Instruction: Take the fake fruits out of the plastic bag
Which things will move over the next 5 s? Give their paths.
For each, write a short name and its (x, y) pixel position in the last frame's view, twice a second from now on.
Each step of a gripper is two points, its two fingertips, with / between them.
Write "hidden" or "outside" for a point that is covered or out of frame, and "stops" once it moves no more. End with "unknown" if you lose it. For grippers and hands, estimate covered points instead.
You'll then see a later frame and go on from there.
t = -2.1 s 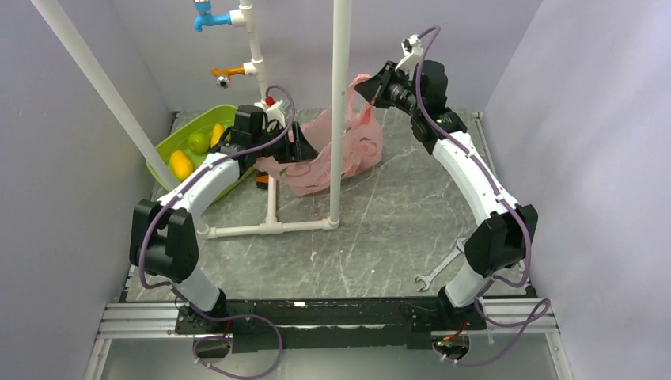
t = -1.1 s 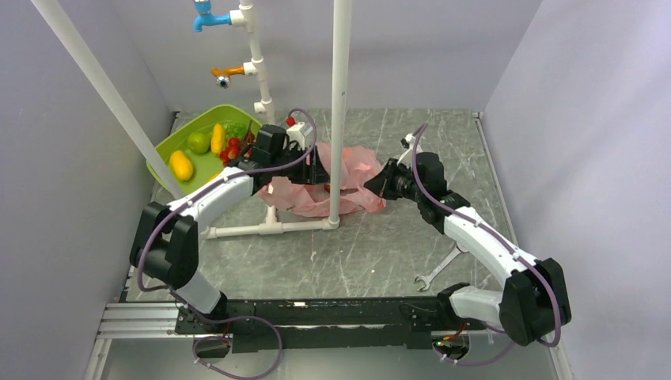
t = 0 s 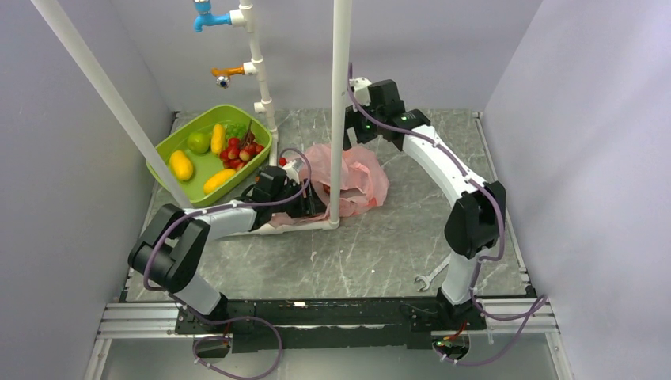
dark maroon fake fruit: (329, 189) hidden hidden (330, 186) (321, 193) (322, 188) (323, 183) (320, 184) (312, 191) (278, 188) (237, 168)
robot's left gripper: (316, 212)/(328, 209) (311, 213)/(323, 209) (310, 216)/(322, 212) (313, 194)/(328, 192) (318, 190)/(332, 190) (314, 175)/(332, 175) (321, 173)/(337, 173) (318, 180)/(335, 180) (314, 184)/(329, 185) (272, 184)/(293, 184) (212, 160)/(234, 151)
robot's right gripper: (335, 144)/(359, 132) (343, 194)/(367, 181) (361, 171)/(364, 170) (342, 145)/(342, 145) (352, 178)/(352, 178) (348, 173)/(348, 173) (347, 172)/(347, 172) (350, 176)/(351, 176) (355, 178)/(355, 178) stops

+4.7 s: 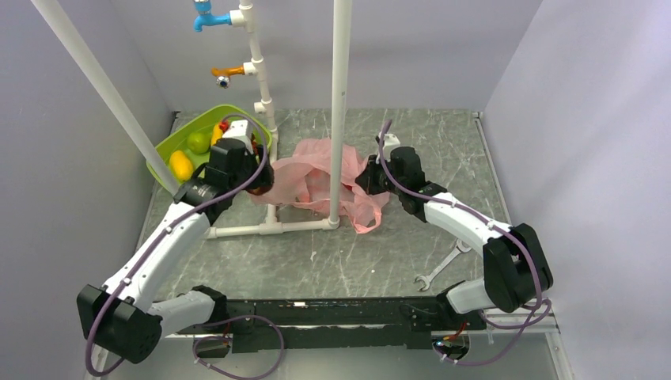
dark maroon fake fruit: (259, 181) (222, 159) (217, 160) hidden hidden hidden hidden hidden (192, 178) stops
robot's left gripper: (248, 173)/(271, 170) (207, 156)/(228, 148) (196, 155)/(216, 152) (194, 160)/(213, 160) (193, 162)/(214, 163) (193, 157)/(220, 159) (242, 134)/(265, 135) (320, 163)/(328, 167) (322, 177)/(331, 179) (320, 185)/(333, 187) (337, 169)/(360, 171)
robot's right gripper: (356, 180)/(356, 180) (358, 181)/(358, 181) (357, 181)/(357, 181) (356, 182)/(356, 182) (356, 181)/(356, 181) (355, 179)/(355, 179) (355, 176)/(355, 176) (351, 162)/(351, 162) (346, 162)/(347, 162) (343, 164)/(343, 164) (348, 160)/(348, 159)

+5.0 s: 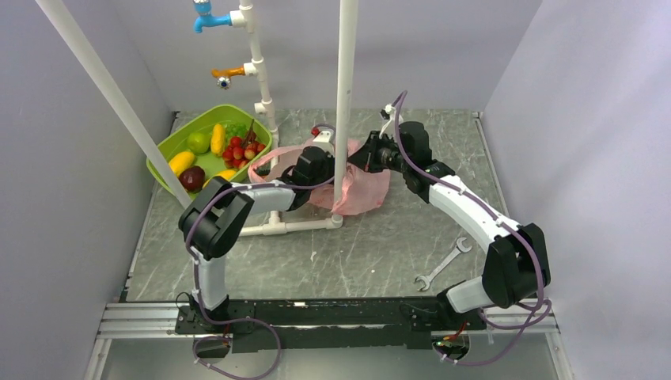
pink plastic bag: (331, 177) (337, 181) (342, 183) (344, 183) (334, 161) (330, 165) (327, 168) stops
red fake apple: hidden hidden (344, 183) (344, 181) hidden hidden (305, 171) (306, 169) stops
fake orange: hidden (344, 164) (344, 168) (345, 169) hidden hidden (320, 161) stops
robot's left gripper: (337, 168)/(361, 171) (345, 169)/(364, 172) (341, 184)/(346, 185) (333, 168)/(334, 168) (321, 165)/(323, 165) (315, 161)/(317, 161) (308, 167)/(317, 168) (300, 159)/(321, 162) (297, 164)/(318, 169) (302, 167)/(321, 172) (301, 160)/(320, 165)
robot's right gripper: (348, 159)/(348, 159) (349, 169)/(349, 169) (355, 173)/(355, 173) (356, 173)/(356, 173) (335, 130)/(335, 130) (327, 146)/(327, 146) (335, 158)/(335, 158) (335, 158)/(335, 158) (335, 158)/(335, 158) (337, 159)/(337, 159) (343, 159)/(343, 159)

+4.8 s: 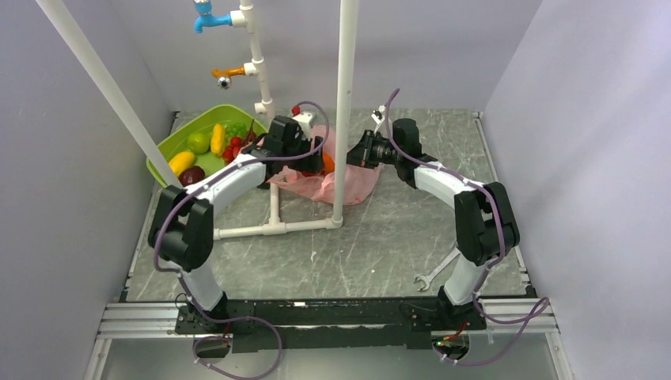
red fake apple: (310, 166) hidden hidden hidden (213, 164) stops
robot's left gripper: (304, 161)/(323, 166) (279, 153)/(300, 156) (215, 133)/(240, 131) (206, 144)/(228, 145) (196, 150)/(219, 150) (203, 153)/(230, 151) (254, 144)/(274, 142) (295, 161)/(308, 161) (315, 177)/(323, 176) (311, 207)/(325, 205) (313, 164)/(331, 160)
robot's right gripper: (341, 160)/(341, 160) (348, 161)/(348, 161) (349, 166)/(349, 166) (349, 168)/(349, 168) (350, 167)/(350, 167) (350, 167)/(350, 167) (347, 150)/(347, 150) (340, 146)/(340, 146) (340, 153)/(340, 153) (345, 155)/(345, 155) (345, 159)/(345, 159)

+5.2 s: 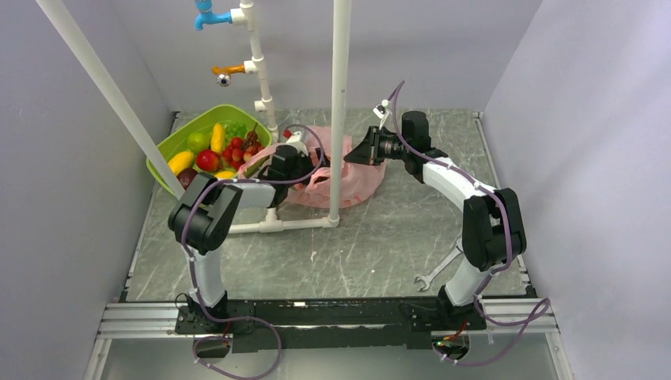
pink plastic bag: (325, 169) (335, 164) (338, 164) (335, 168) (335, 167) (336, 168) (336, 167) (337, 164) (336, 163) (336, 170) (337, 169)
robot's left gripper: (317, 172)/(338, 170) (329, 160)/(348, 155) (325, 161)/(328, 160) (313, 174)/(315, 174) (309, 168)/(323, 164) (325, 161)/(337, 159) (320, 150)/(337, 152) (303, 150)/(328, 154) (305, 156)/(322, 159) (305, 168)/(322, 165) (319, 179)/(329, 175)
robot's right gripper: (344, 159)/(344, 159) (344, 158)/(344, 158) (347, 161)/(347, 161) (357, 181)/(357, 181) (356, 177)/(356, 177) (347, 177)/(347, 177) (347, 176)/(347, 176) (346, 176)/(346, 176) (343, 175)/(343, 175) (347, 178)/(347, 178) (349, 160)/(349, 160)

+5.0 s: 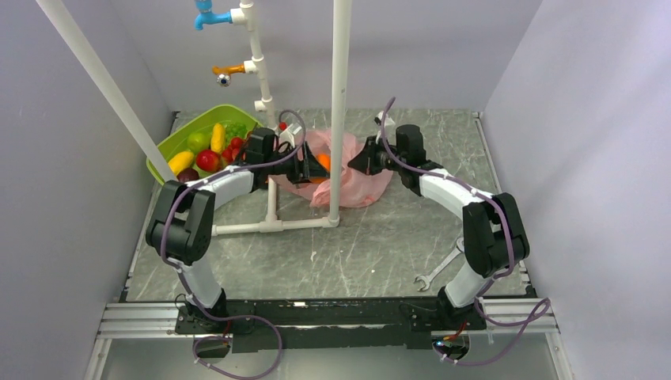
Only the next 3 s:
pink plastic bag: (337, 170) (337, 157) (360, 151) (378, 154) (381, 156) (391, 160) (406, 168)
fake orange: (320, 166) (289, 129) hidden (220, 146) (219, 146) hidden hidden
robot's left gripper: (319, 179)/(330, 175) (291, 146)/(306, 145) (224, 125)/(248, 121) (208, 142)/(230, 141) (203, 147)/(231, 145) (222, 143)/(250, 136) (233, 124)/(259, 127)
robot's right gripper: (349, 163)/(349, 163) (359, 155)/(359, 155) (383, 144)/(383, 144) (397, 146)/(397, 146) (404, 149)/(404, 149) (417, 152)/(418, 152) (422, 155)/(450, 160)

